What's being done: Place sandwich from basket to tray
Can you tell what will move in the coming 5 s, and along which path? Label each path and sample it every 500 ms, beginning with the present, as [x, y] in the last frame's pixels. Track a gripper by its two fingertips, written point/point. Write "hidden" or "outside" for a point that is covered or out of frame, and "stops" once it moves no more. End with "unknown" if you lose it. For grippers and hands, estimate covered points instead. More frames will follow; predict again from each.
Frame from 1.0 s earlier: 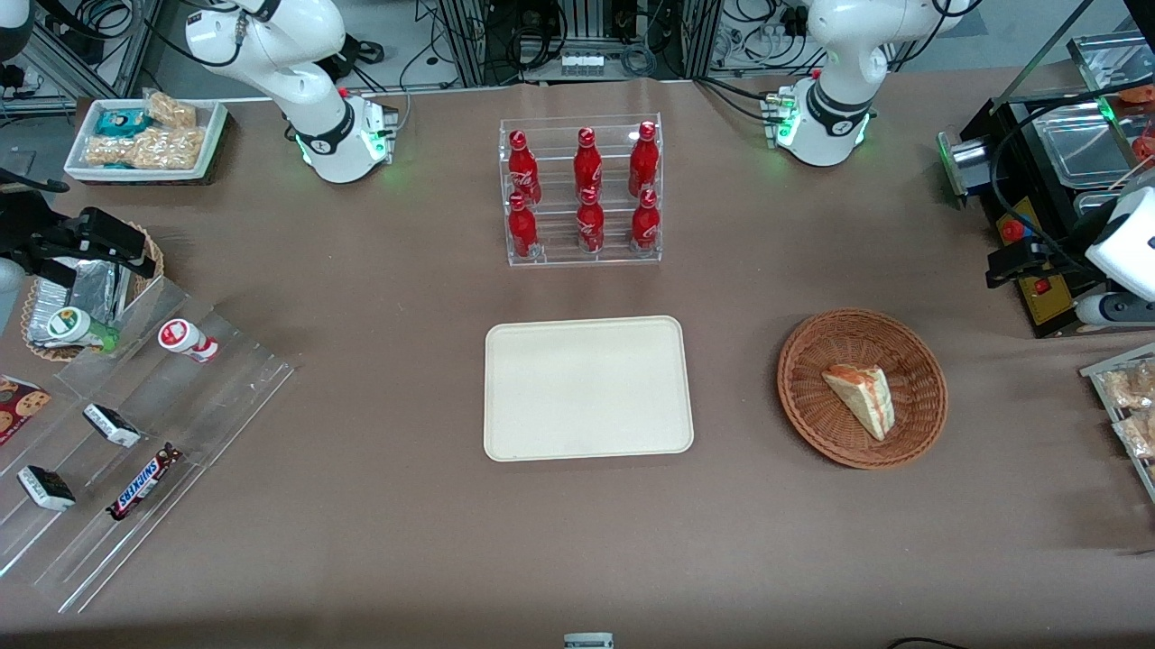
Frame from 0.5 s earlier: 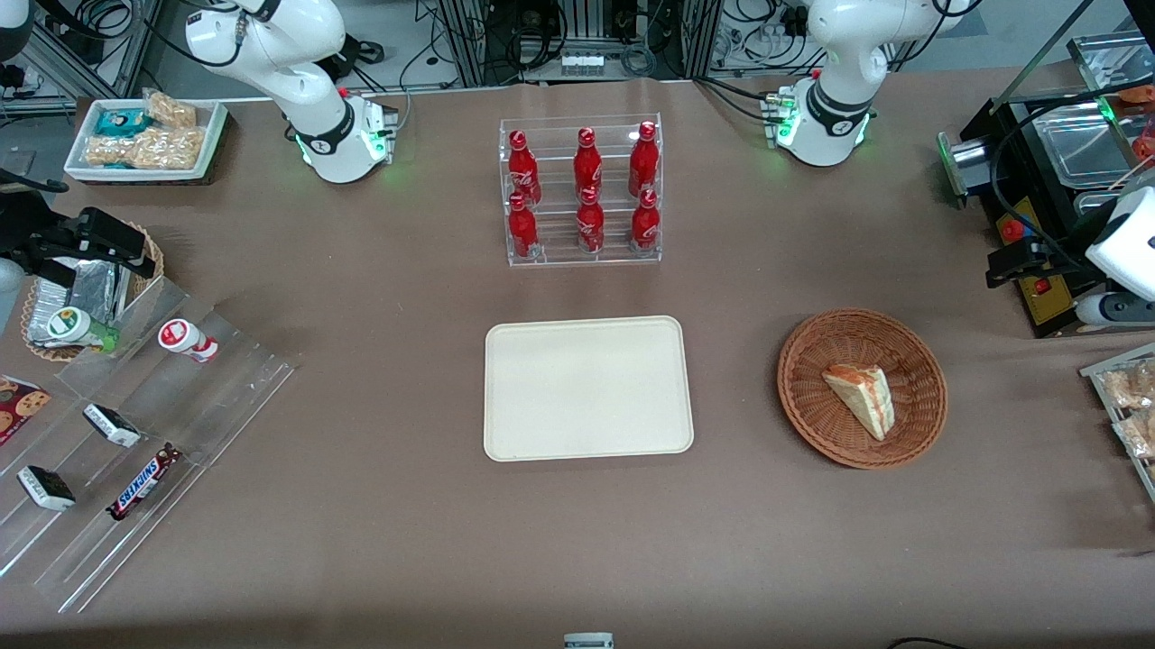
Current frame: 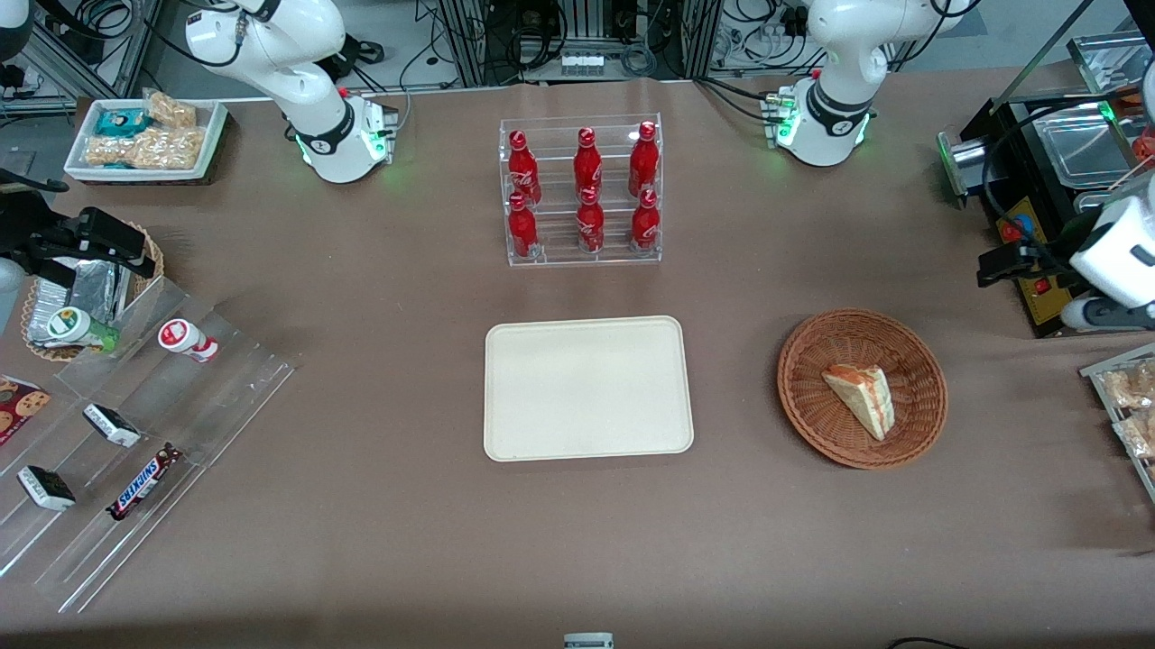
wedge sandwich: [863, 397] [863, 397] [863, 397] [863, 397] [859, 403] [784, 402] [673, 390] [610, 375] [595, 378] stops
gripper: [983, 280]/[1056, 280] [923, 311]/[984, 310] [856, 349]/[902, 330] [848, 391]/[882, 362] [861, 400]/[875, 386] [795, 393]/[804, 388] [669, 370]/[677, 369] [609, 348]/[617, 348] [594, 358]/[601, 358] [575, 367]/[608, 365] [614, 366]/[670, 356]

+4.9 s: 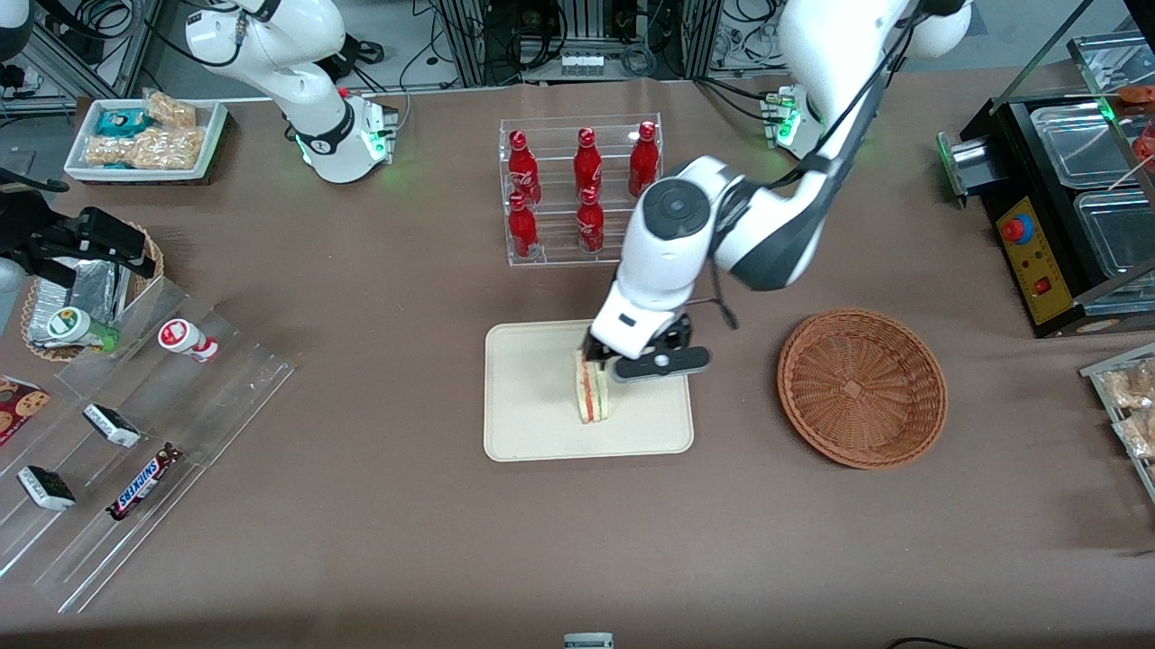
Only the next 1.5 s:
gripper: [602, 366]/[657, 358] [728, 377]/[786, 364] [859, 342]/[923, 333] [933, 299]/[1006, 299]

